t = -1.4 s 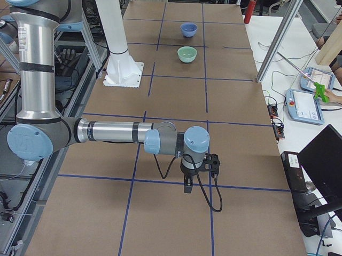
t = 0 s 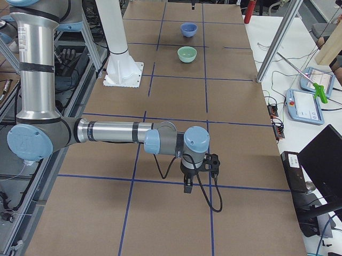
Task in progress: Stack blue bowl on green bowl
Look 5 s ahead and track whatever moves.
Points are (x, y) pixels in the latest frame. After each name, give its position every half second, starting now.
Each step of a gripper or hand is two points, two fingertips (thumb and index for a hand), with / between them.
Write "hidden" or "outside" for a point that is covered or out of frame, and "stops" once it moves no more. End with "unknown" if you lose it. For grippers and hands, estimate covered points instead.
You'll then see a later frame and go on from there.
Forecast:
blue bowl: (189, 30) (189, 30) (188, 30) (186, 30) (185, 29) (183, 21) (185, 28) (187, 36) (189, 43) (188, 47) (188, 51)
robot's left gripper: (192, 8)/(192, 12) (187, 22)/(187, 27) (186, 30)/(185, 32) (185, 29)/(185, 30) (184, 29)/(184, 29) (183, 21)/(183, 21) (183, 15)/(183, 16) (184, 33)/(184, 33) (186, 44)/(186, 44) (186, 45)/(186, 45) (186, 45)/(186, 47)

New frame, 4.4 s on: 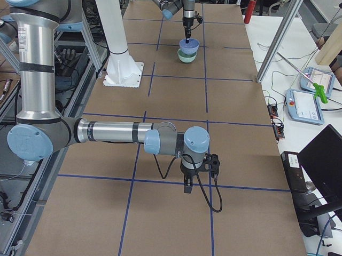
human hand: outside outside outside outside outside (327, 88)/(325, 90) (326, 89)/(323, 91) (325, 90)/(320, 93) stops
robot's left gripper: (186, 45)/(186, 45) (186, 45)/(186, 46) (185, 43)/(186, 47) (193, 33)/(193, 36) (202, 14)/(199, 19) outside/(197, 4) outside/(190, 2) outside/(189, 1) stops

